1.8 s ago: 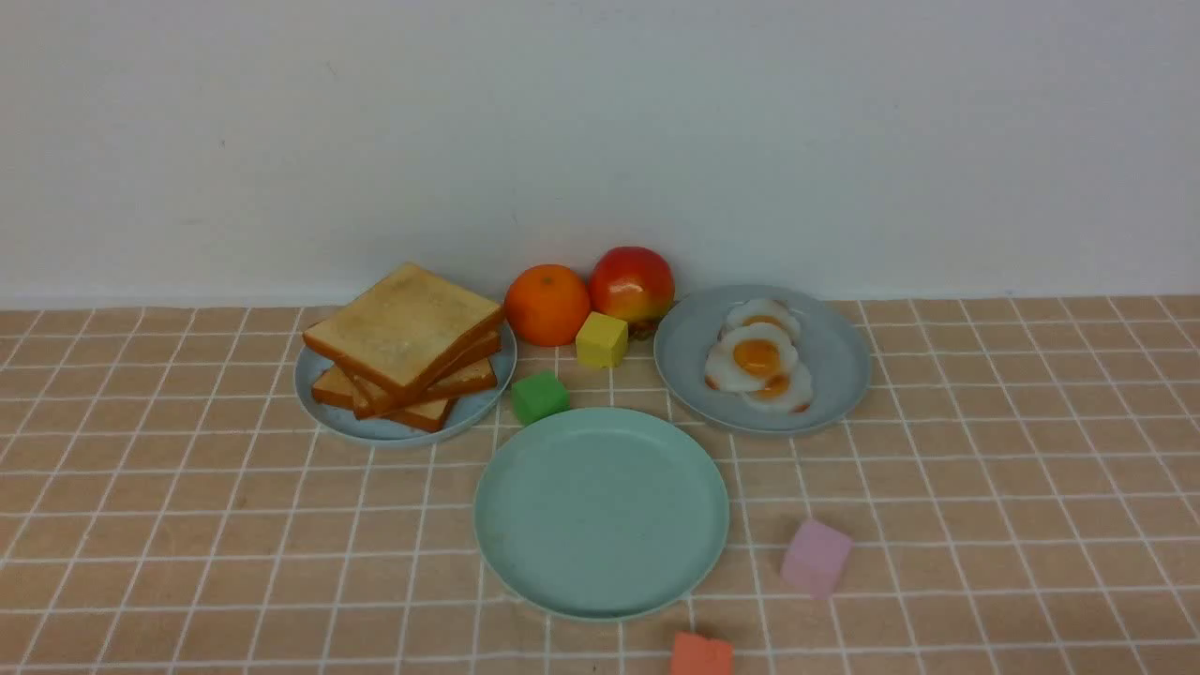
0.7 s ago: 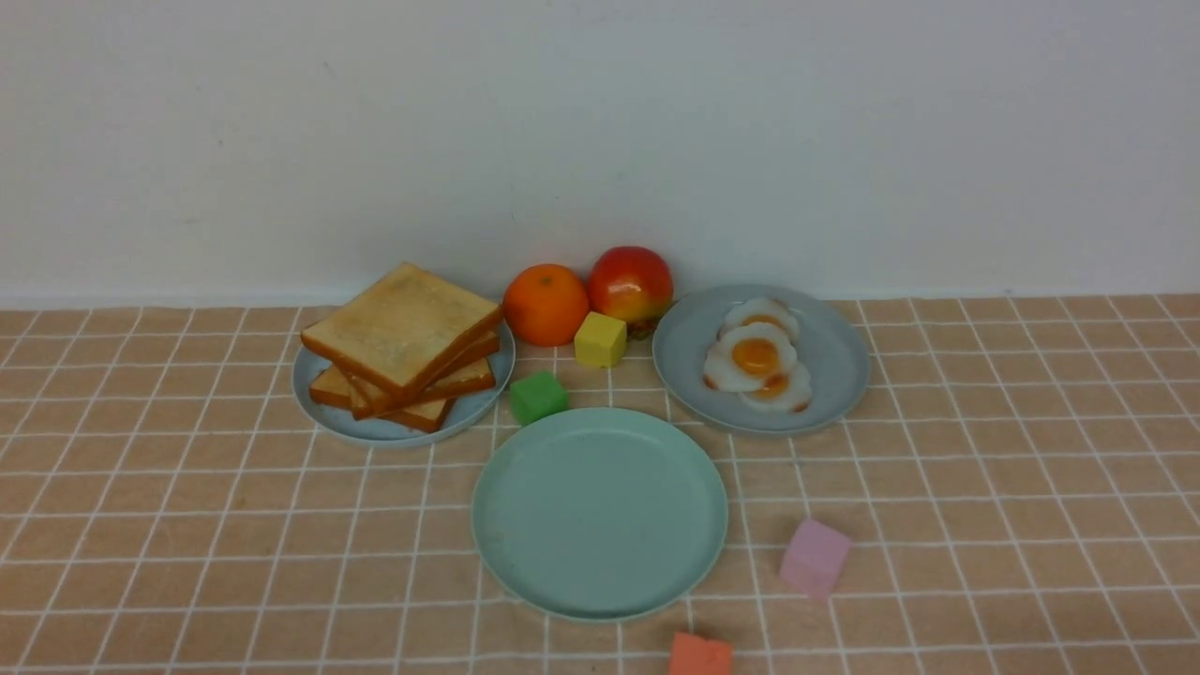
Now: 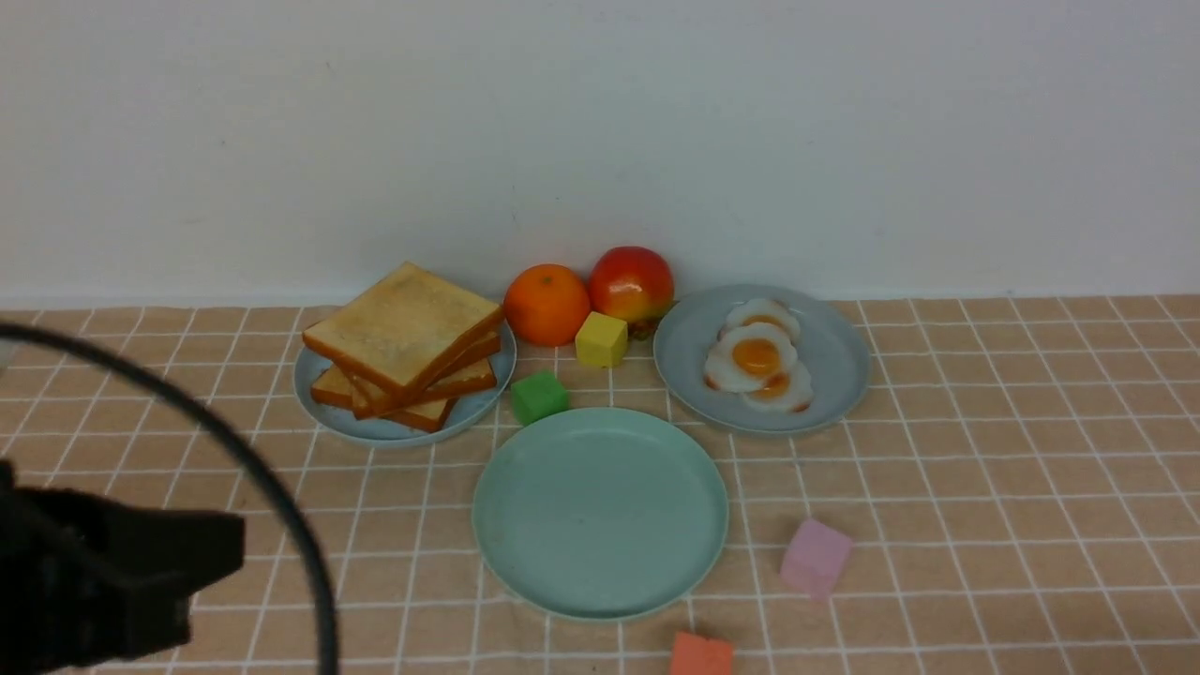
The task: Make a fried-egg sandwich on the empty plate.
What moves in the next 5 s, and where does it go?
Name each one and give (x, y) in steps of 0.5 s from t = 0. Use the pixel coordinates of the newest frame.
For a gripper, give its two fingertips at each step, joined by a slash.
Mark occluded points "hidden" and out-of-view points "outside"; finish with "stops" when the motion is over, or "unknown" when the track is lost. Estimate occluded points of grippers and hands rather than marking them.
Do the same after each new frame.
toast slice: (403, 328) (403, 328) (403, 328) (403, 328) (450, 323) (531, 353) (591, 467) (603, 487) (606, 512) stops
robot's left gripper: (219, 545)/(219, 545) (349, 392)/(349, 392) (403, 306)/(422, 317) (404, 322)/(455, 366) (423, 313)/(432, 322) (570, 384)/(577, 396) (608, 478)/(612, 491) (609, 462)/(625, 508) (596, 446)/(650, 514) (371, 388)/(371, 388) (215, 534)/(215, 534)
robot's right gripper: outside outside outside outside outside outside outside outside outside (942, 461)/(989, 460) (809, 336)/(854, 354)

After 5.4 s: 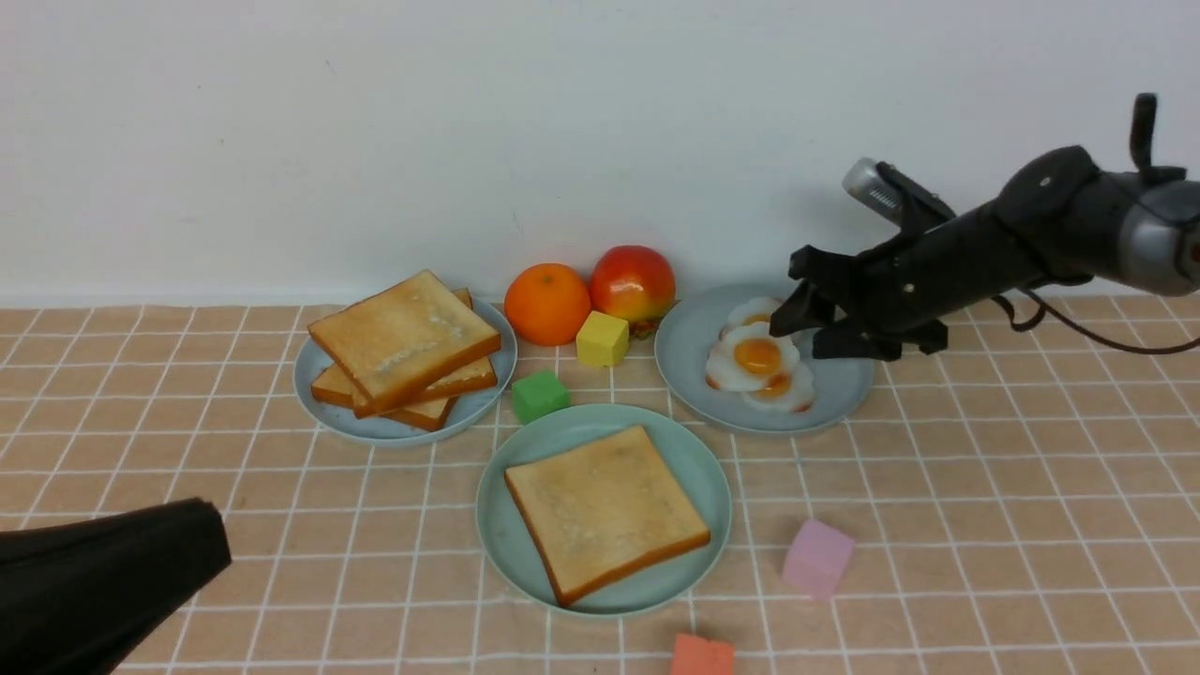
fried egg: (752, 356) (752, 356) (748, 359) (736, 362) (740, 338) (729, 340) (647, 434) (600, 494) stops
robot's left gripper: (214, 532)/(214, 532) (216, 540)/(216, 540) (217, 545)/(217, 545) (217, 548)/(217, 548) (217, 548)/(217, 548) (205, 554)/(207, 556) (195, 563)/(198, 566) (193, 590)/(196, 594) (354, 611)/(356, 613) (413, 343)/(414, 343) (415, 323)/(446, 360)
robot's right gripper: (776, 324)/(815, 344) (775, 322)/(812, 343) (760, 326)/(796, 347) (764, 345)/(777, 352) (769, 323)/(776, 327) (797, 277)/(803, 281) (626, 452)/(634, 454) (628, 455)/(665, 468) (910, 390)/(942, 388) outside outside

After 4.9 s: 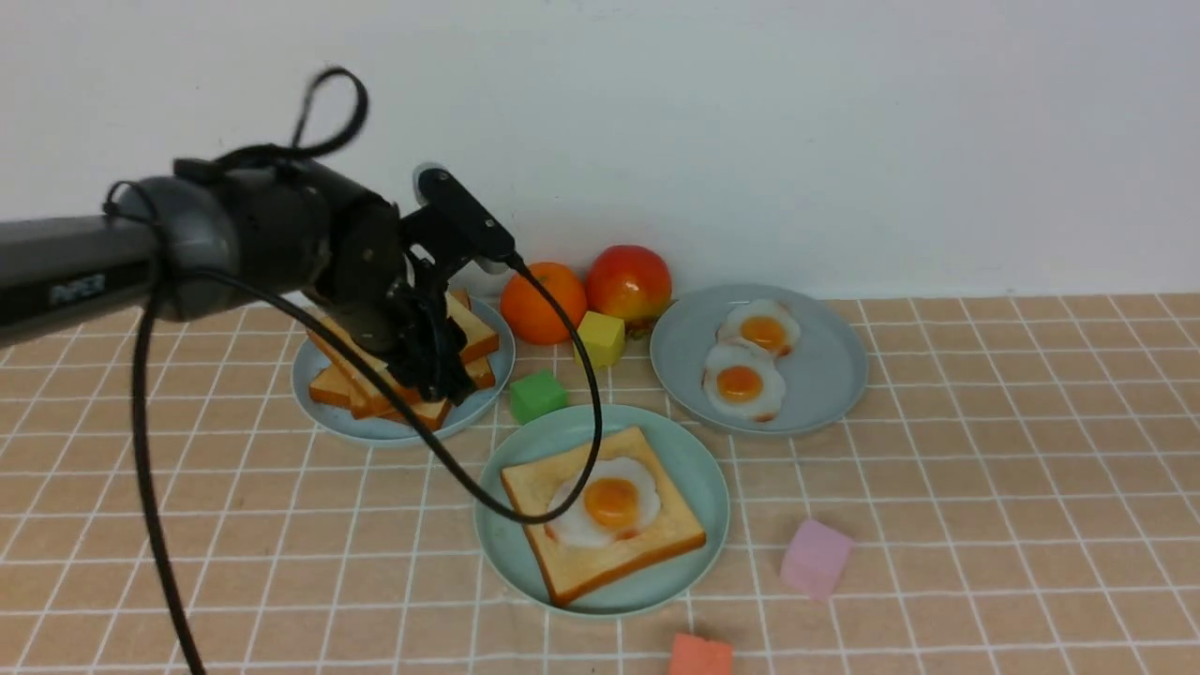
toast slice: (403, 339) (403, 339) (383, 333) (500, 419) (593, 496) stops
robot's left gripper: (412, 330)/(441, 363) (439, 334)/(464, 367) (436, 337)/(445, 347) (587, 433)/(595, 448) (639, 499)/(643, 514) (643, 529)/(647, 544) (648, 517)/(658, 553) (659, 484)/(679, 534) (621, 290)/(621, 290) (240, 624)/(240, 624) outside

